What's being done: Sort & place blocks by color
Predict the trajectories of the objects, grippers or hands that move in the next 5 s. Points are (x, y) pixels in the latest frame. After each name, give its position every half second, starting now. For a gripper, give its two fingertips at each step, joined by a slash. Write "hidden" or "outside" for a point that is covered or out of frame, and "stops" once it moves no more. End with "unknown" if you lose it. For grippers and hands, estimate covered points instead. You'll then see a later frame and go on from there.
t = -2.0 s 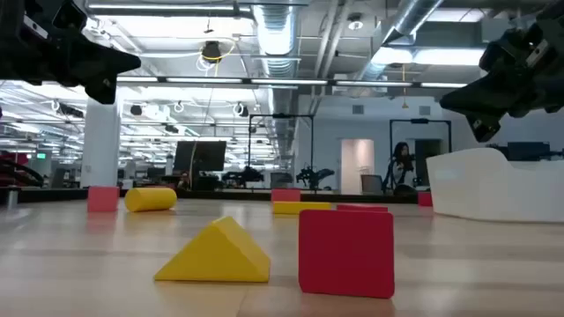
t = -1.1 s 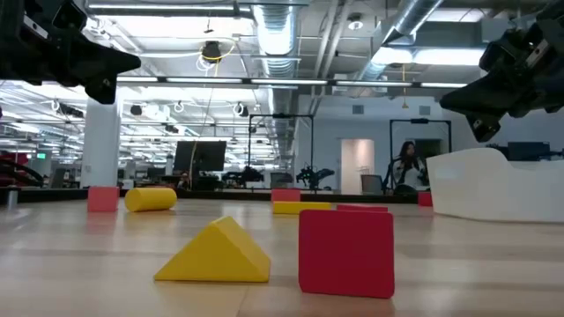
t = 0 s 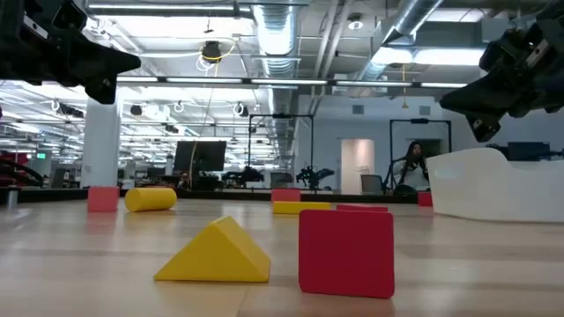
robot's left gripper: (138, 63)/(138, 62) (138, 63)/(138, 62) (138, 63)/(138, 62) (138, 63)/(138, 62) (138, 63)/(138, 62) (138, 63)/(138, 62) (141, 59)/(141, 59) (148, 56)/(147, 53) (156, 46)/(155, 34) (169, 73)/(169, 61) (151, 133)/(147, 129)

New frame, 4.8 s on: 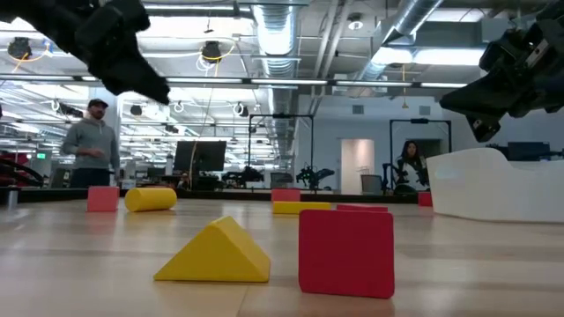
red rectangular block: (103, 199) (103, 199) (103, 199) (103, 199) (103, 199) (103, 199) (96, 199) (91, 196) (85, 154) (38, 52) hidden
robot's left gripper: (169, 103)/(169, 94) (120, 157)/(113, 158) (126, 174)/(117, 175) (139, 163)/(135, 165) (132, 135)/(139, 125) (108, 168)/(132, 162) (85, 194)/(116, 193) (83, 212)/(106, 214) (84, 178)/(92, 176) (39, 47)/(33, 27) outside

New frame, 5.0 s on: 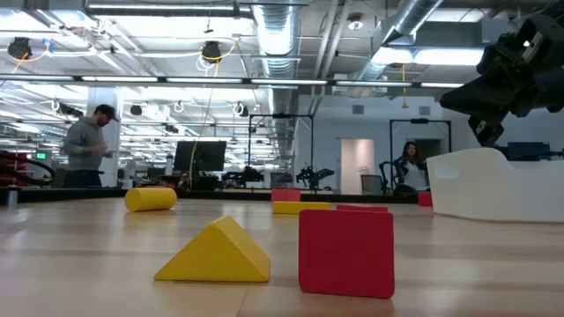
robot's left gripper: outside outside outside outside outside outside outside (159, 5)/outside (162, 29)/(158, 1) (160, 29)/outside (160, 29)/outside
robot's right gripper: (441, 101)/(439, 106) (441, 100)/(439, 105) (441, 100)/(439, 105) (441, 100)/(439, 105) (441, 100)/(439, 106) (440, 101)/(439, 107) (432, 65)/(431, 70) (404, 49)/(403, 66) (369, 55)/(371, 70) (343, 84)/(351, 95) (346, 161)/(362, 164)

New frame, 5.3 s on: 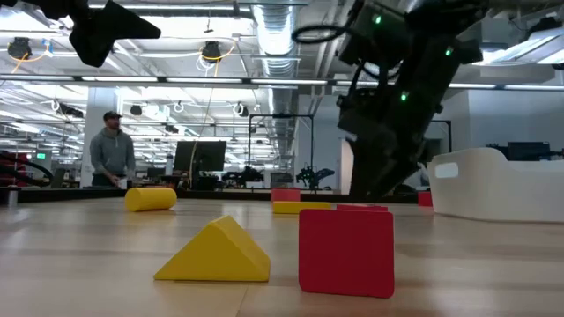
flat red block: (362, 213) (359, 213) (359, 213) (360, 200) (369, 132) (396, 84) (483, 116) (510, 163) hidden hidden hidden
robot's right gripper: (351, 199)/(372, 199) (341, 182)/(364, 187) (343, 193)/(365, 198) (352, 228)/(370, 220) (359, 186)/(365, 185) (386, 67)/(391, 75) (470, 119)/(478, 122) (493, 176)/(504, 175) (485, 188)/(503, 189) (465, 143)/(482, 151) (381, 35)/(392, 59)

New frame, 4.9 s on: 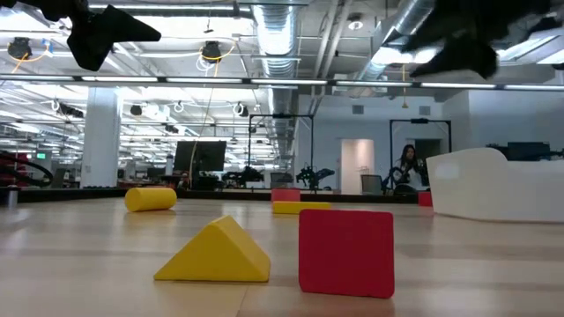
flat yellow block: (301, 208) (301, 208) (301, 208) (301, 208) (301, 208) (301, 208) (380, 141) (459, 75) (522, 22) hidden hidden
robot's left gripper: (160, 33)/outside (161, 41)/(158, 5) (170, 126)/(176, 106) (178, 137)/(184, 120) outside outside outside (165, 20)/outside (170, 6)/outside (168, 3)/outside outside
robot's right gripper: (397, 51)/(409, 74) (335, 48)/(348, 69) (330, 55)/(343, 75) (332, 58)/(344, 78) (310, 94)/(319, 107) (302, 196)/(309, 191) (312, 220)/(315, 218) (342, 124)/(342, 130) outside outside outside

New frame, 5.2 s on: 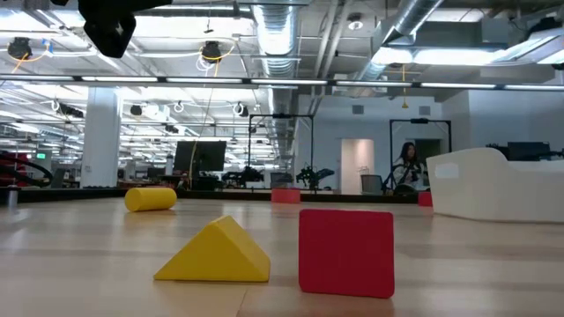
robot's left gripper: outside outside outside (171, 6)/outside (167, 42)/(158, 21) (199, 89)/(206, 85) (175, 129)/(185, 127) (156, 148)/(174, 145) (153, 180)/(171, 180) (154, 174)/(169, 177) (150, 186)/(168, 188)
robot's right gripper: outside outside outside (325, 46)/(332, 59) (338, 47)/(344, 57) outside (328, 32)/(335, 37) (315, 42)/(322, 48) stops

